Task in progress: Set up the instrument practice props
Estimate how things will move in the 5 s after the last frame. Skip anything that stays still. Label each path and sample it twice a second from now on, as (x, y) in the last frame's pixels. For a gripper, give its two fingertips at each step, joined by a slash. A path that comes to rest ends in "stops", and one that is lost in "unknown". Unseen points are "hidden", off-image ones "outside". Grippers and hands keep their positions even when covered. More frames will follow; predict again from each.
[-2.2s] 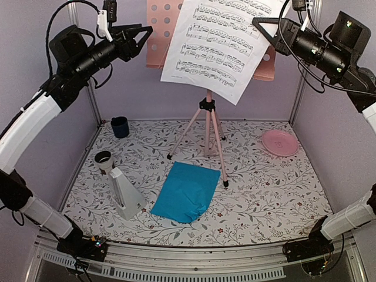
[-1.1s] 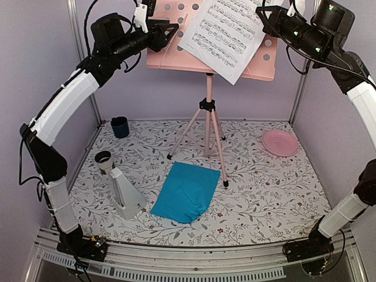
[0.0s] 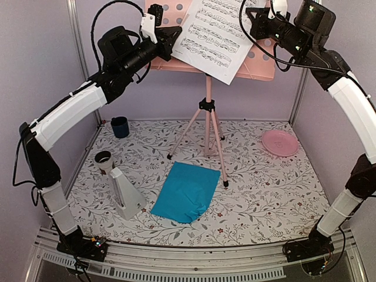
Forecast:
white sheet music: (216, 33) (202, 32) (188, 31) (182, 28) (183, 23) stops
robot's left gripper: (179, 29)/(180, 30) (181, 29)/(181, 29) (182, 30)/(182, 30) (181, 30)/(182, 30) (181, 30)/(183, 31) (167, 28)/(175, 33) (133, 39)/(141, 41) (141, 50)/(149, 51) (144, 47)/(150, 49) (143, 45)/(150, 46) (144, 43)/(152, 44)
robot's right gripper: (247, 10)/(247, 10) (225, 6)/(226, 6) (205, 8)/(206, 8) (198, 10)/(198, 9) (195, 9)/(196, 8) (191, 14)/outside (200, 7)/outside outside stops

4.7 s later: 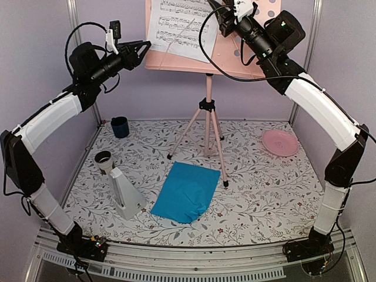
white sheet music: (183, 21) (183, 21) (183, 21) (183, 22) (183, 22) (182, 21) (180, 21) (179, 21) (178, 21) stops
robot's left gripper: (143, 43)/(150, 44) (145, 45)/(153, 45) (147, 46)/(154, 46) (146, 46)/(155, 47) (142, 31)/(153, 32) (151, 46)/(156, 46) (148, 50)/(150, 50) (145, 52)/(148, 52) (145, 53)/(148, 54) (146, 51)/(146, 51) (143, 55)/(144, 55)
robot's right gripper: outside outside (209, 0)/outside (208, 0)/outside (206, 3)/outside (206, 4)/outside (206, 6)/outside (205, 9)/(215, 2) (203, 16)/(214, 9) (206, 16)/(218, 9) (207, 17)/(218, 10)

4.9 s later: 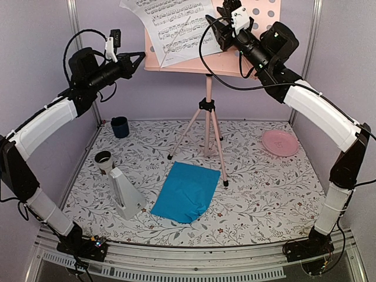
robot's left gripper: (144, 55)/(144, 55) (139, 51)/(149, 52) (134, 25)/(145, 27) (137, 33)/(148, 35) (140, 42)/(151, 45) (145, 46)/(156, 48) (145, 44)/(156, 46) (148, 44)/(158, 47) stops
robot's right gripper: (207, 17)/(218, 10) (209, 19)/(219, 13) (219, 18)/(229, 14) (225, 34)/(232, 34) (223, 47)/(231, 49) (220, 47)/(235, 50) (219, 48)/(235, 53) (217, 56)/(225, 58) (221, 54)/(236, 60) (223, 48)/(235, 56) (218, 47)/(225, 51)

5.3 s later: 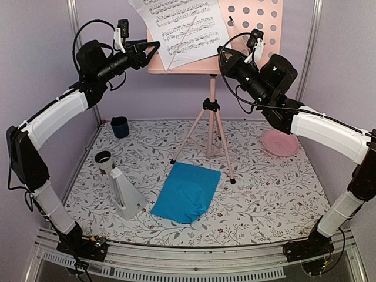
robot's left gripper: (150, 42)/(159, 44) (150, 39)/(158, 41) (150, 43)/(159, 46) (138, 43)/(147, 45) (151, 53)/(156, 54) (153, 54)/(153, 54) (150, 56)/(150, 56) (149, 57)/(149, 57) (144, 57)/(151, 57) (128, 63)/(141, 64) (163, 146)/(171, 162)
robot's right gripper: (219, 49)/(220, 49) (214, 52)/(214, 52) (212, 54)/(212, 54) (212, 54)/(212, 55) (211, 55)/(212, 55) (209, 56)/(209, 56) (202, 69)/(202, 69) (201, 70)/(201, 70) (201, 66)/(210, 68) (205, 79)/(221, 79) (214, 138)/(225, 130)

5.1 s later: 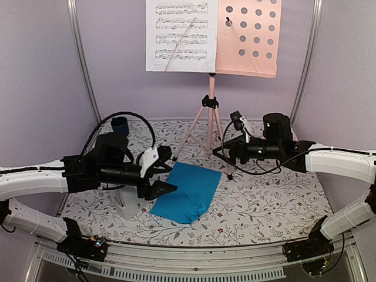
blue sheet music: (186, 192) (186, 192) (189, 191) (192, 189) (189, 198) (199, 201) (200, 199) (206, 186) (201, 173) stops
robot's left gripper: (172, 171)/(177, 189) (178, 215)/(180, 232) (183, 215)/(185, 226) (191, 196)/(191, 196) (183, 193)/(183, 193) (180, 195)/(180, 195) (176, 186)/(175, 187) (172, 178)/(171, 188) (180, 155)/(182, 176) (186, 147)/(187, 148) (192, 147)/(192, 147)
robot's right gripper: (213, 152)/(224, 145) (220, 156)/(227, 150) (222, 156)/(228, 150) (227, 158)/(229, 147) (220, 181)/(216, 154) (210, 201)/(205, 174) (209, 191)/(209, 183) (215, 168)/(215, 168) (212, 167)/(213, 166) (212, 171)/(212, 168) (210, 173)/(213, 159)

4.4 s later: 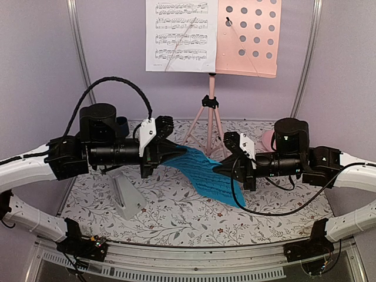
blue sheet music: (204, 174) (204, 172) (201, 176) (201, 188) (203, 183) (212, 142) (214, 106) (205, 71) (185, 42) (177, 34) (179, 29)
robot's left gripper: (185, 150)/(185, 150) (192, 148)/(192, 148) (193, 146)/(193, 146) (190, 156)/(190, 156) (192, 153)/(189, 159) (159, 118)/(162, 138) (186, 126)/(189, 145) (187, 89)/(187, 89) (154, 31)/(154, 31) (152, 28)/(152, 28) (156, 16)/(156, 16)
robot's right gripper: (213, 170)/(213, 169) (210, 175)/(213, 157) (211, 171)/(211, 170) (217, 176)/(217, 176) (218, 177)/(218, 177) (235, 128)/(235, 128) (245, 112)/(245, 112) (251, 86)/(249, 82) (248, 29)/(257, 30) (231, 36)/(241, 35) (234, 38)/(235, 37)

